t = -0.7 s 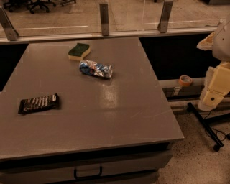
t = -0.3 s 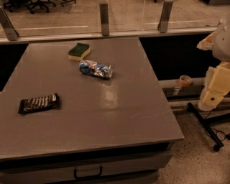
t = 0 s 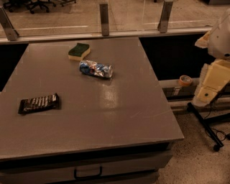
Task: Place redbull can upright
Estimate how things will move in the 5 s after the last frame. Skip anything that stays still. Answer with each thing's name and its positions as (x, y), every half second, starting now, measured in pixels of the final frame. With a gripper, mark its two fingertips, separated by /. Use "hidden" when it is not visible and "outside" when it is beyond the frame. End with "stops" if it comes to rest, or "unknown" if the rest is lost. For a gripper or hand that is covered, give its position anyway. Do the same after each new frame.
dented blue and silver Red Bull can: (96, 69) (96, 69) (96, 69) (96, 69) (96, 69) (96, 69) (96, 69) (96, 69) (96, 69) (96, 70) (103, 63)
white robot gripper with yellow fingers: (197, 104)/(195, 44) (174, 93)/(180, 43) (150, 84)/(160, 42) (138, 81)/(148, 42) (123, 79)/(133, 43) (106, 78)/(117, 45) (92, 78)/(103, 47) (84, 81)/(95, 51) (83, 81)/(92, 56) (85, 78)/(91, 62) (93, 68)/(98, 57)

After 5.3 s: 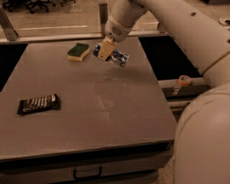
dented blue and silver Red Bull can: (111, 55) (125, 54) (132, 55) (133, 58) (126, 61) (121, 63) (119, 65) (118, 68) (118, 70) (125, 69) (121, 69)
white robot gripper with yellow fingers: (101, 60)/(105, 49) (114, 57)/(119, 45) (123, 57)/(127, 44) (124, 59)/(128, 46) (118, 62)/(122, 49) (114, 64)/(118, 51) (112, 66)/(117, 53) (112, 68)/(116, 54) (112, 70)/(116, 55) (121, 80)/(115, 49) (128, 82)/(123, 45)

